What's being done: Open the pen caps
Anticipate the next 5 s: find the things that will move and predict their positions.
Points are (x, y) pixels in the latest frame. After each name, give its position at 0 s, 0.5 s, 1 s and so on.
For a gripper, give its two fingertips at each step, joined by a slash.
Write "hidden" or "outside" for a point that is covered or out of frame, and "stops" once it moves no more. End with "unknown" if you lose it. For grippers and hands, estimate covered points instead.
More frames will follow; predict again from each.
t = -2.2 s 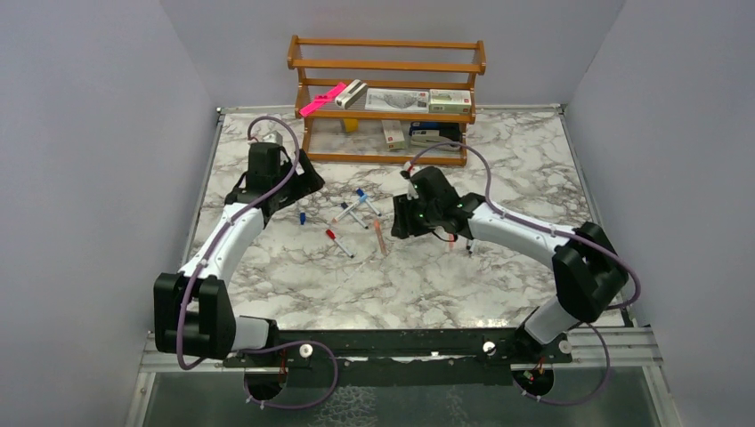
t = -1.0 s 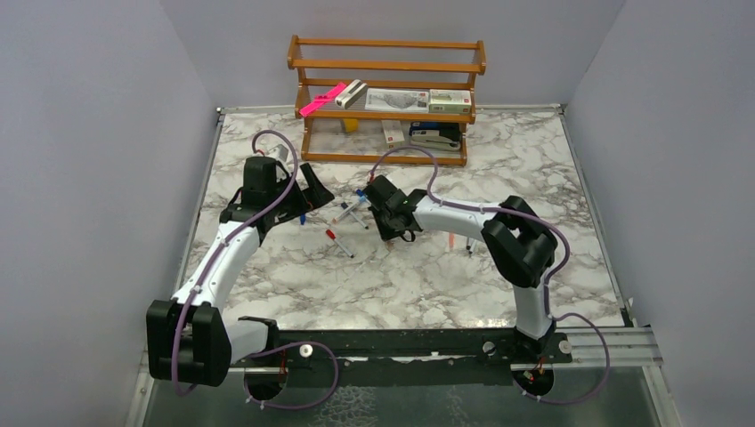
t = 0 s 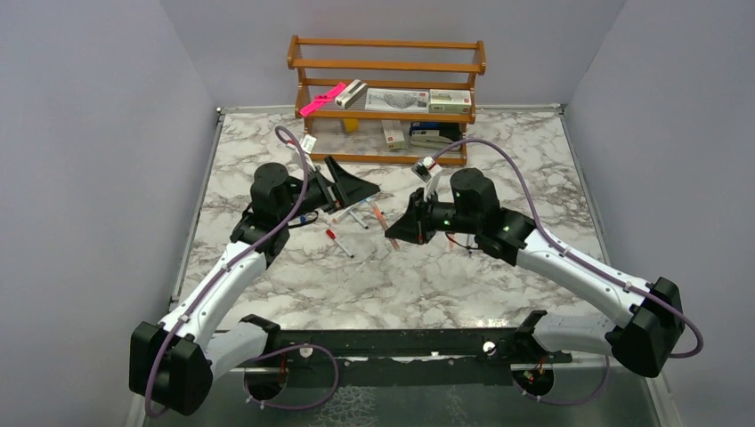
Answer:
orange pen: (386, 228) (382, 228) (386, 222) (390, 219) (391, 219) (394, 221) (398, 232) (415, 241) (434, 227) (439, 222) (439, 222)
robot's left gripper: (363, 192)/(377, 185) (379, 196)/(390, 191) (384, 195)/(391, 193) (390, 199)/(394, 198) (393, 199)/(394, 199) (397, 201)/(398, 201) (394, 200)/(396, 200) (364, 176)/(366, 175) (346, 183)/(348, 183) (339, 188)/(341, 188) (327, 195)/(330, 194)
robot's right gripper: (387, 232)/(388, 231) (382, 229)/(383, 228) (386, 222)/(387, 221) (388, 218)/(389, 218) (388, 222)/(392, 220) (383, 224)/(389, 222) (387, 233)/(389, 232) (401, 254)/(403, 253) (433, 234)/(436, 234) (440, 224)/(447, 224) (441, 217)/(451, 216)

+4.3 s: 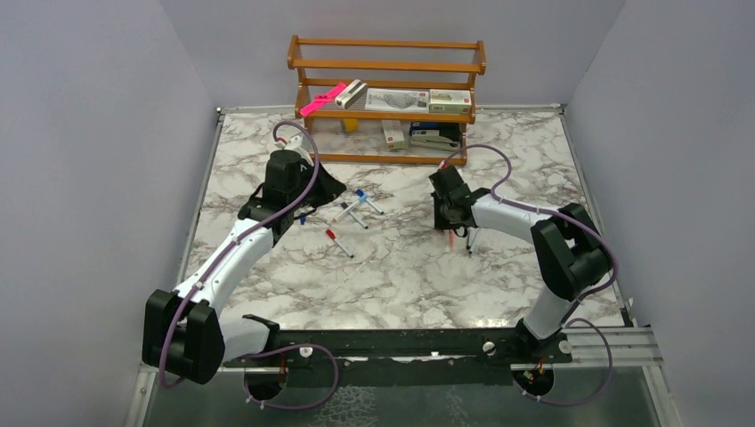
robot's left gripper: (341, 187)/(343, 186) (335, 189)/(337, 189) (315, 203)/(317, 202) (305, 198)/(307, 197) (302, 201)/(307, 199) (298, 202)/(310, 199) (302, 183)/(317, 179) (301, 186)/(332, 177) (291, 193)/(322, 182) (285, 192)/(316, 181) (291, 197)/(320, 186)
robot's right gripper: (438, 225)/(442, 225) (441, 225)/(450, 225) (434, 210)/(447, 209) (431, 225)/(444, 224) (428, 225)/(441, 224) (426, 225)/(438, 224) (404, 229)/(416, 226) (361, 241)/(370, 236) (343, 249)/(352, 243) (340, 244)/(348, 239) (353, 248)/(355, 247)

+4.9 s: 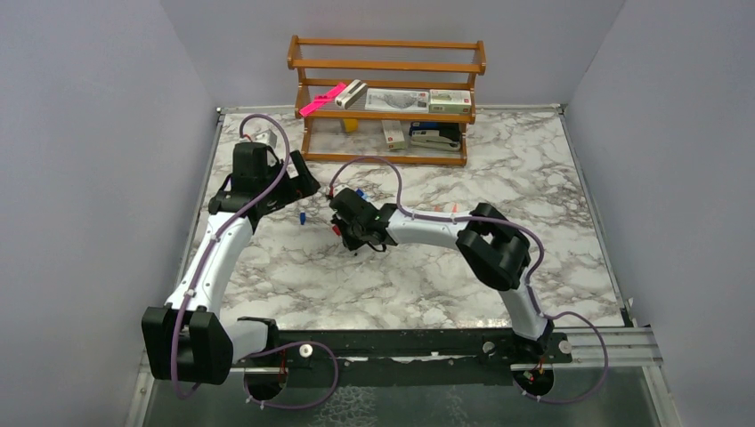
white marker with red cap: (344, 241) (359, 239) (373, 238) (383, 236) (385, 234) (387, 234) (391, 236) (394, 238) (400, 238) (407, 247) (417, 255)
robot's left gripper: (287, 195)/(318, 184) (317, 213)/(339, 201) (367, 219)/(384, 209) (376, 214)/(387, 206) (381, 213)/(387, 209) (387, 214)/(389, 212) (391, 216)/(393, 215) (393, 217)/(395, 216) (400, 216)/(402, 215) (387, 208)/(389, 206) (335, 169)/(338, 167)
robot's right gripper: (347, 243)/(348, 242) (373, 246)/(374, 246) (384, 237)/(385, 236) (381, 240)/(382, 240) (385, 232)/(386, 232) (386, 232)/(387, 232) (384, 233)/(390, 232) (383, 235)/(384, 234) (390, 238)/(392, 237) (389, 238)/(390, 237) (401, 259)/(403, 259)

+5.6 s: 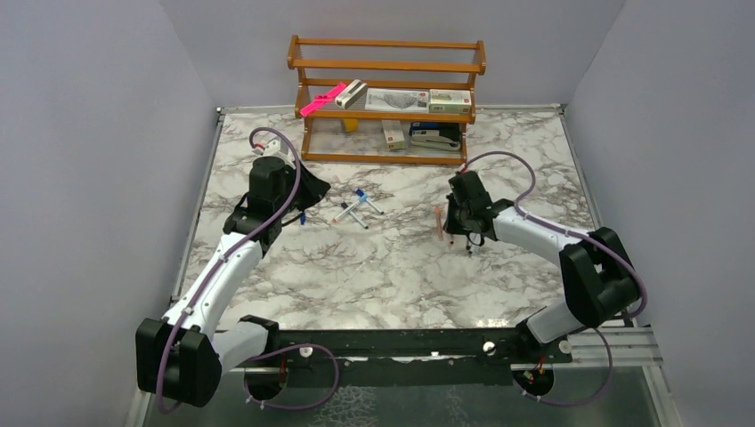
robot's left gripper: (323, 186)/(327, 185) (323, 194)/(327, 193) (319, 201)/(323, 200) (303, 209)/(307, 207) (296, 206)/(300, 205) (294, 207)/(302, 204) (298, 197)/(312, 192) (298, 196)/(328, 185) (299, 199)/(329, 188) stops
robot's right gripper: (447, 227)/(449, 227) (457, 225)/(462, 226) (456, 219)/(465, 219) (444, 214)/(456, 214) (430, 220)/(442, 220) (425, 224)/(437, 224) (398, 221)/(409, 219) (364, 218)/(373, 213) (347, 206)/(360, 203) (350, 209)/(363, 207) (347, 210)/(361, 209)

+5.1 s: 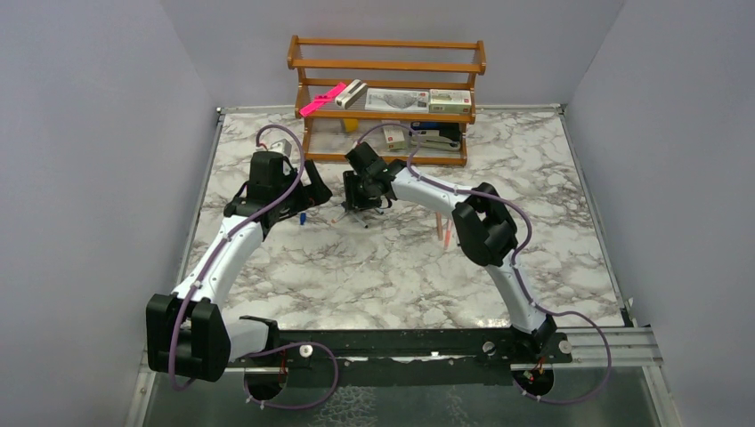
white marker with dark cap: (354, 215) (353, 214) (353, 213) (354, 216) (355, 219) (356, 219) (357, 219) (362, 221) (384, 233) (406, 245) (400, 244)
robot's left gripper: (300, 202)/(330, 192) (302, 203)/(331, 193) (304, 203)/(332, 193) (305, 203)/(332, 194) (308, 204)/(335, 195) (307, 208)/(336, 198) (307, 208)/(336, 199) (308, 208)/(336, 199) (323, 212)/(351, 205) (357, 222)/(381, 214) (387, 228)/(407, 220)
robot's right gripper: (347, 210)/(360, 209) (343, 210)/(357, 209) (341, 210)/(354, 209) (349, 212)/(351, 212) (368, 222)/(370, 222) (353, 216)/(360, 214) (351, 222)/(359, 219) (360, 221)/(362, 220) (397, 248)/(399, 247) (406, 246)/(408, 245) (398, 241)/(400, 241)

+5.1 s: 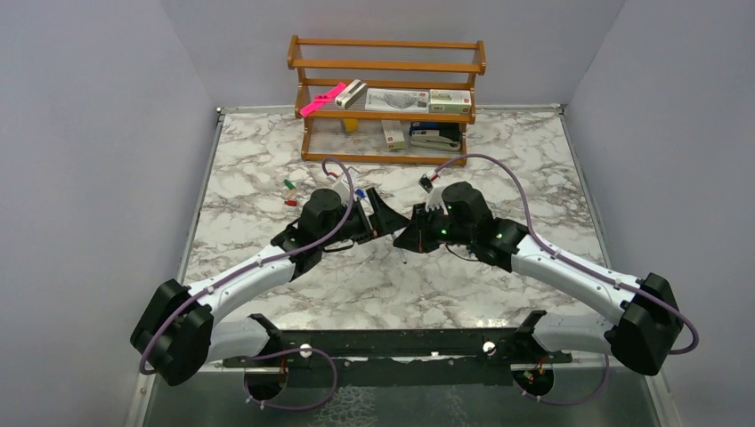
white marker with dark cap: (398, 244) (396, 243) (397, 243) (399, 244) (404, 242) (407, 240) (409, 240) (410, 243) (415, 252) (421, 265) (426, 229)
robot's left gripper: (390, 229)/(410, 221) (395, 226)/(406, 221) (399, 225)/(402, 224) (401, 226)/(403, 225) (408, 223)/(410, 222) (411, 218)/(413, 217) (412, 217)/(414, 216) (411, 220)/(412, 219) (413, 218)/(415, 217) (377, 170)/(378, 169) (357, 188)/(359, 187)
robot's right gripper: (396, 242)/(397, 241) (394, 241)/(396, 241) (396, 240)/(398, 239) (397, 238)/(405, 236) (402, 241)/(408, 239) (397, 243)/(400, 243) (395, 240)/(397, 240) (396, 244)/(397, 244) (399, 246)/(400, 246) (407, 267)/(407, 267) (415, 227)/(417, 227)

